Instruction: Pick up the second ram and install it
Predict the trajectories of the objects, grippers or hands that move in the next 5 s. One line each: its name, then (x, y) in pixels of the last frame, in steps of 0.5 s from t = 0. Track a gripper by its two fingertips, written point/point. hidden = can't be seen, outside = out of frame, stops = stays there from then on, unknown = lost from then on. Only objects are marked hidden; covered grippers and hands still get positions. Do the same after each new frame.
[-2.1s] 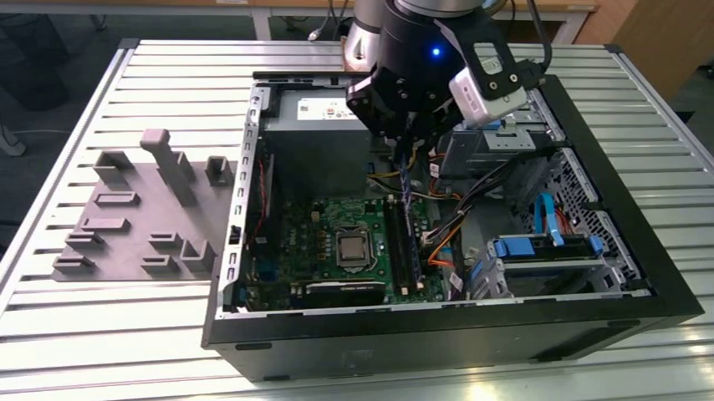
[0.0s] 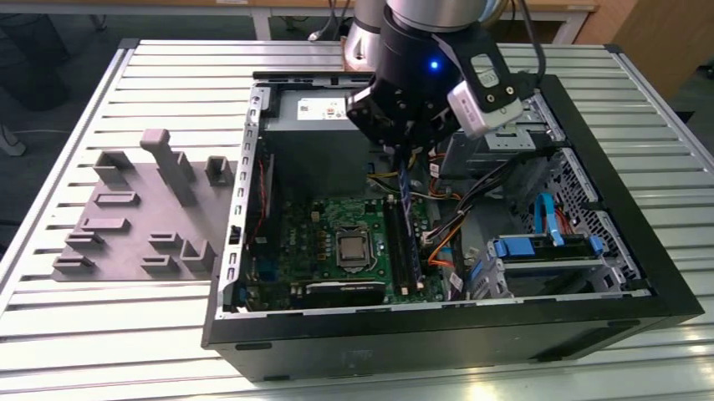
RAM stick: (405, 187) (405, 189) (404, 190) (404, 191) (404, 193) (404, 195) (404, 197) (403, 199) (402, 201) (401, 204) (400, 208)
gripper: (398, 166)/(394, 166) (398, 169)/(394, 169) (397, 171)/(393, 171) (397, 173)/(394, 173) (397, 173)/(394, 173) (397, 174)/(394, 174) (397, 176)/(393, 177) (396, 179)/(393, 179) (395, 182)/(392, 182) (395, 184)/(392, 184) (393, 191)/(390, 191)

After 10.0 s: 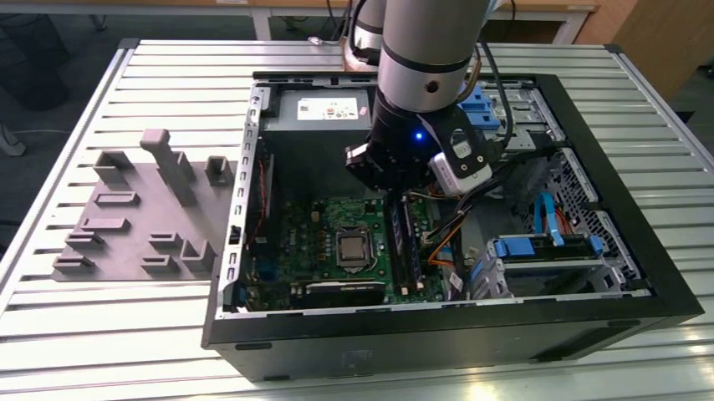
gripper: (391, 203)/(388, 203) (391, 204)/(388, 204) (391, 207)/(388, 207) (392, 208)/(389, 208) (392, 210)/(389, 210) (392, 210)/(389, 210) (392, 210)/(389, 210) (391, 211)/(388, 211) (391, 215)/(388, 215) (392, 218)/(389, 218) (391, 221)/(389, 221)

